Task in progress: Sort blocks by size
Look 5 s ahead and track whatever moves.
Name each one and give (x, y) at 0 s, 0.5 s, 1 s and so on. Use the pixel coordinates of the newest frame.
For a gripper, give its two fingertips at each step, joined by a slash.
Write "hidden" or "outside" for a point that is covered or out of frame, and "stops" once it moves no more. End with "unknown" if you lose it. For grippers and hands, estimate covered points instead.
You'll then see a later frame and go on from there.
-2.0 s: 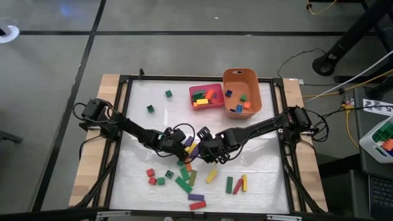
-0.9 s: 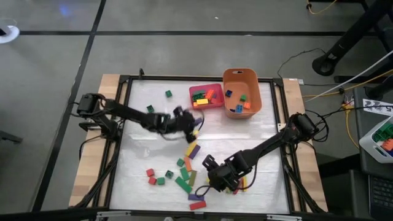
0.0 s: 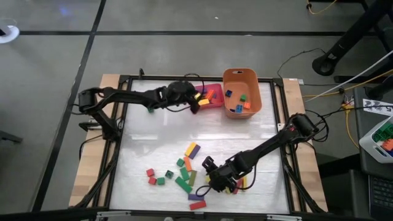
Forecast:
yellow long block: (211, 176) hidden hidden hidden hidden hidden hidden (203, 99) (204, 99) (204, 99) hidden
green cube: (150, 109) (150, 109) (150, 109) (150, 109) (150, 109) (150, 109) (150, 109) hidden hidden hidden (217, 96)
robot's left gripper: (199, 93)/(202, 97) (186, 114)/(188, 119) (170, 136)/(172, 142) (170, 138)/(171, 144) (163, 121)/(166, 126) (155, 102)/(159, 106) (149, 99)/(152, 103) (150, 104)/(153, 108) (150, 107)/(152, 111) (172, 110)/(173, 112) (210, 98)/(210, 101)
robot's right gripper: (213, 182)/(206, 175) (212, 178)/(206, 172) (200, 152)/(198, 150) (200, 103)/(198, 100) (206, 93)/(204, 89) (205, 95)/(204, 90) (208, 96)/(206, 88) (213, 99)/(210, 92) (213, 99)/(210, 91) (218, 98)/(215, 89) (231, 112)/(227, 103)

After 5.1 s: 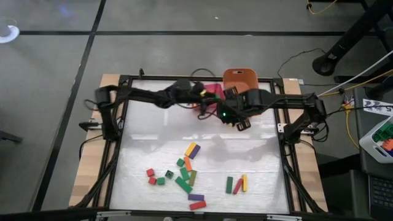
green cube: (217, 96) hidden (236, 88) (236, 88) (236, 88) (236, 88) (236, 88) (236, 88) (236, 88) hidden hidden
yellow long block: (244, 183) (244, 183) hidden hidden hidden (245, 180) (251, 181) (232, 155) (212, 121) (202, 100) (201, 97)
robot's left gripper: (218, 96)/(218, 99) (234, 91)/(236, 97) (232, 89)/(232, 94) (220, 98)/(220, 103) (215, 113)/(214, 119) (215, 117)/(213, 122) (207, 122)/(205, 126) (185, 110)/(185, 112) (172, 106)/(172, 106) (170, 92)/(170, 92) (169, 87)/(171, 92)
robot's right gripper: (232, 113)/(229, 104) (239, 134)/(235, 125) (243, 173)/(238, 165) (244, 194)/(238, 187) (249, 194)/(242, 189) (249, 191)/(242, 187) (246, 186)/(244, 185) (234, 171)/(232, 170) (212, 124)/(210, 124) (205, 96)/(203, 93) (213, 92)/(211, 89)

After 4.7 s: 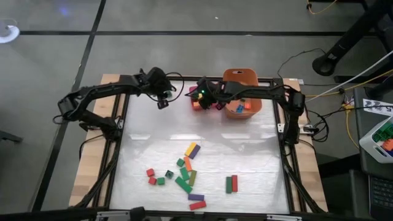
green cube: (168, 93) hidden hidden hidden hidden hidden (233, 102) stops
robot's left gripper: (168, 91)/(169, 94) (168, 90)/(170, 95) (169, 92)/(171, 96) (183, 103)/(184, 106) (209, 104)/(209, 107) (234, 94)/(235, 99) (229, 92)/(231, 99) (161, 134)/(164, 141) (162, 163)/(165, 170) (165, 169)/(169, 175) (168, 171)/(172, 177)
robot's right gripper: (207, 93)/(205, 91) (217, 93)/(215, 90) (221, 102)/(219, 99) (227, 127)/(225, 124) (232, 138)/(230, 135) (238, 151)/(235, 148) (241, 161)/(239, 157) (238, 163)/(236, 160) (234, 167)/(232, 164) (230, 172)/(229, 169) (230, 173)/(228, 169)

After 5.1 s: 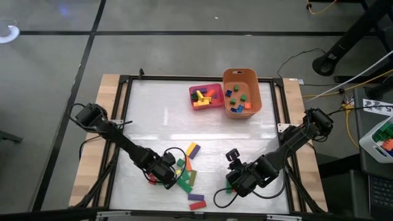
robot's left gripper: (168, 171)/(172, 177) (168, 170)/(172, 175) (169, 172)/(170, 173) (185, 168)/(186, 170) (216, 111)/(216, 113) (231, 87)/(232, 89) (232, 90)/(234, 95) (218, 108)/(219, 112) (214, 122)/(214, 127) (214, 124)/(214, 129) (211, 125)/(211, 130)
robot's right gripper: (230, 173)/(228, 169) (230, 173)/(228, 169) (231, 172)/(229, 168) (236, 174)/(233, 170) (236, 176)/(234, 172) (235, 178)/(234, 170) (234, 189)/(236, 181) (234, 195)/(237, 187) (233, 192)/(237, 185) (232, 187)/(236, 180) (235, 185)/(240, 179)

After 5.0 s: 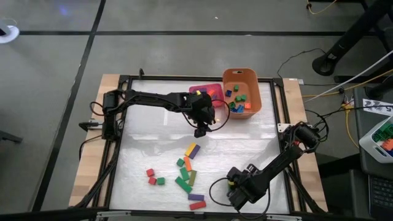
robot's left gripper: (211, 125)/(211, 130) (211, 125)/(211, 131) (207, 122)/(206, 128) (180, 111)/(180, 118) (159, 118)/(161, 123) (161, 127)/(162, 131) (150, 149)/(151, 153) (142, 162)/(144, 166) (143, 164)/(144, 169) (148, 168)/(148, 173) (151, 168)/(152, 174)
robot's right gripper: (235, 185)/(240, 179) (238, 184)/(243, 178) (238, 182)/(241, 178) (237, 159)/(238, 155) (219, 114)/(219, 111) (212, 92)/(212, 88) (214, 90)/(214, 86) (212, 87)/(212, 82) stops

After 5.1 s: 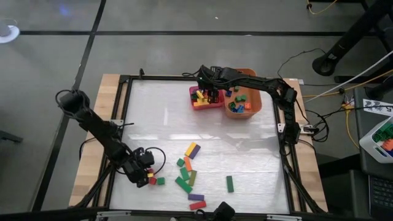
red cube: (150, 173) (150, 171) (155, 163) (183, 131) (214, 105) (238, 92) hidden (231, 107) stops
robot's left gripper: (151, 168)/(152, 174) (151, 167)/(152, 173) (156, 160)/(157, 164) (186, 129)/(187, 133) (219, 98)/(220, 101) (239, 89)/(240, 92) (238, 89)/(241, 95) (214, 98)/(215, 104) (190, 118)/(190, 125) (182, 140)/(182, 146) (183, 144)/(182, 151)
robot's right gripper: (211, 89)/(212, 81) (211, 90)/(212, 82) (212, 87)/(211, 79) (223, 91)/(221, 81) (234, 115)/(234, 105) (245, 154)/(247, 144) (239, 171)/(241, 161) (223, 169)/(223, 159) (215, 161)/(212, 153) (204, 151)/(200, 144) (199, 153)/(194, 147)

